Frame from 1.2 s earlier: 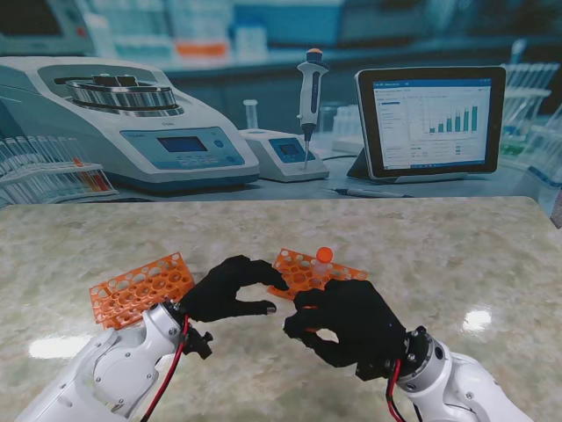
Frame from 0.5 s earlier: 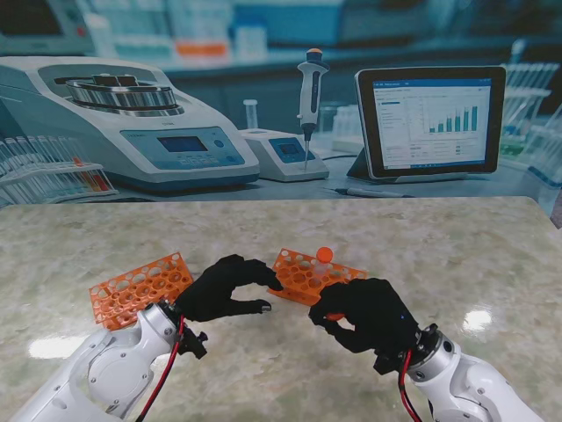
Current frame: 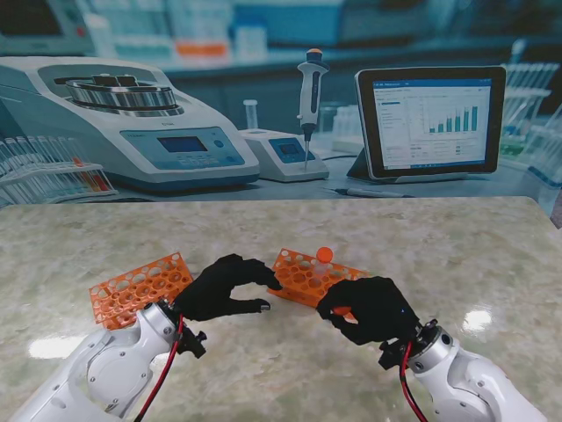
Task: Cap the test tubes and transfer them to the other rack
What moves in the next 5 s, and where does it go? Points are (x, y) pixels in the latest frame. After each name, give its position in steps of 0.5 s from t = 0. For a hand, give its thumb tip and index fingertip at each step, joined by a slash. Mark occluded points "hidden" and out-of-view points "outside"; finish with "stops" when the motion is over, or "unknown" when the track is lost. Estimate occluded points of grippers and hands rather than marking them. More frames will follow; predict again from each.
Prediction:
clear test tube with orange cap: (338, 317) (341, 311) (341, 308) (341, 301) (343, 293) (344, 287) (345, 281) stops
right black-gloved robot hand: (329, 316)/(321, 315) (333, 309)/(326, 307) (334, 306)/(327, 304) (335, 298)/(327, 295) (337, 290)/(330, 286) (338, 283)/(331, 279) (339, 276)/(332, 272) (339, 271)/(334, 267) stops

